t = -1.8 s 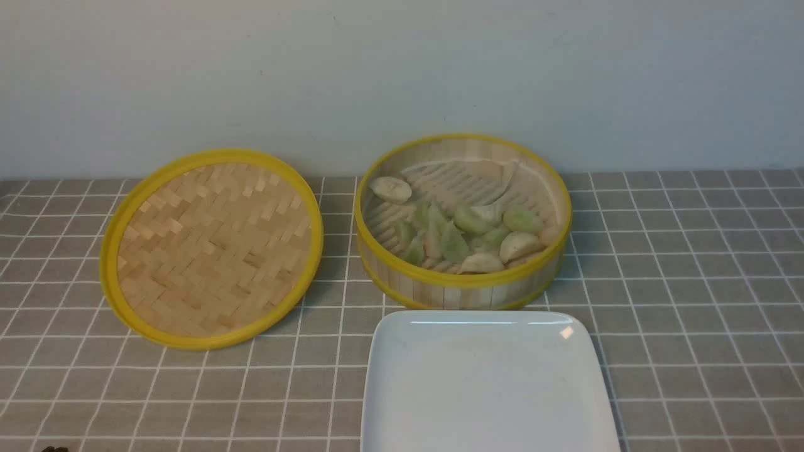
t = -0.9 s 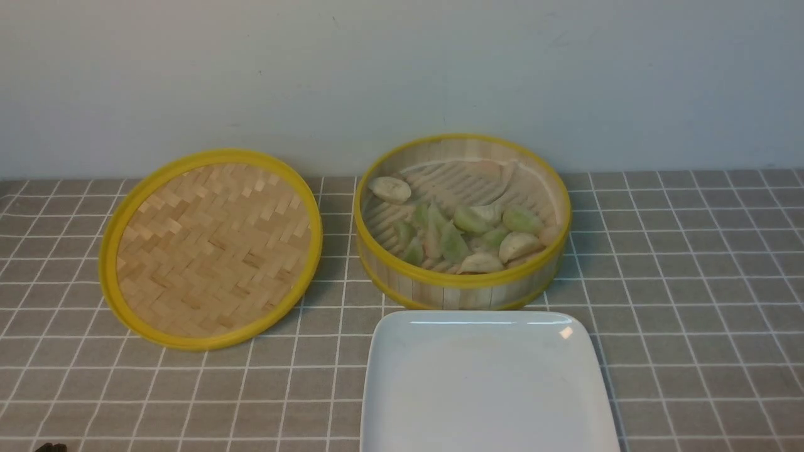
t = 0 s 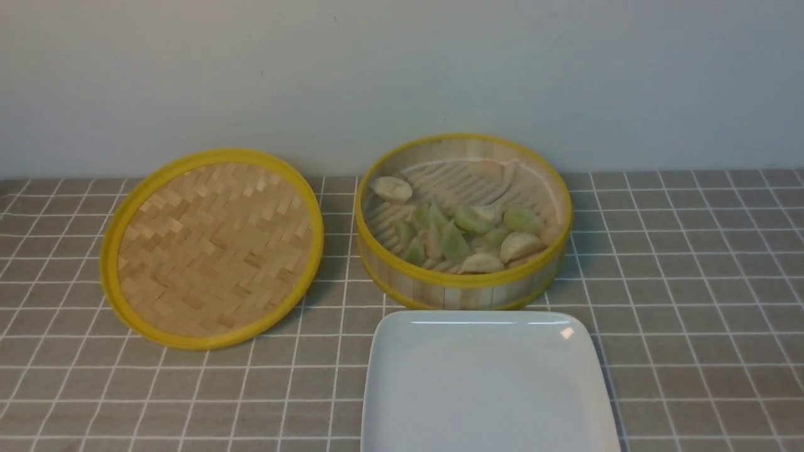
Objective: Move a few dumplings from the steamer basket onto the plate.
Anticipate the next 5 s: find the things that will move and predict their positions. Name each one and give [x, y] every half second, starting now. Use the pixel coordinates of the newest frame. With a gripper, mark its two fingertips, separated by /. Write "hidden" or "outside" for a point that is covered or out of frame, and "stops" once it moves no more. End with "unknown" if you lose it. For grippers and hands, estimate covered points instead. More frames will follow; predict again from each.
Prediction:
pale green dumpling: [411, 226] [411, 226] [411, 226] [411, 226] [411, 230] hidden hidden [448, 363] [466, 393] stops
robot's left gripper: outside [235, 218]/[235, 218] [389, 214]/[389, 214] [391, 208]/[413, 217] [394, 231]/[418, 239] [400, 188]/[411, 191] [427, 135]/[441, 138] [449, 352]/[462, 360] [428, 313]/[442, 322] [298, 278]/[298, 278] [251, 299]/[251, 299]
robot's right gripper: outside outside outside outside outside outside outside outside [737, 243]/[737, 243] [590, 170]/[600, 167] [511, 207]/[539, 193]

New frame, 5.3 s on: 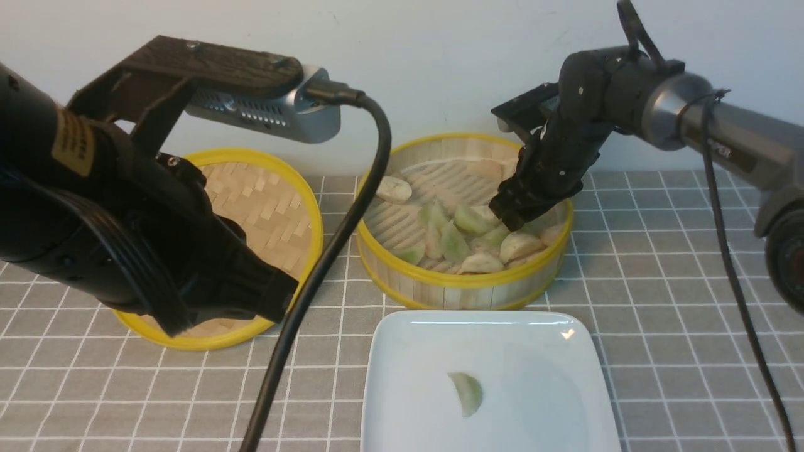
robot's left gripper: [250, 299]/[250, 299] [250, 299]/[250, 299] [256, 289]/[256, 289] [257, 288]/[257, 288] [272, 265]/[272, 265] [298, 217]/[298, 217] [165, 273]/[165, 273] [115, 364]/[115, 364] outside outside outside
robot's right gripper: [515, 221]/[539, 208] [530, 188]/[545, 182] [529, 309]/[546, 302] [478, 370]/[525, 351] [695, 195]/[695, 194] outside outside outside outside outside outside

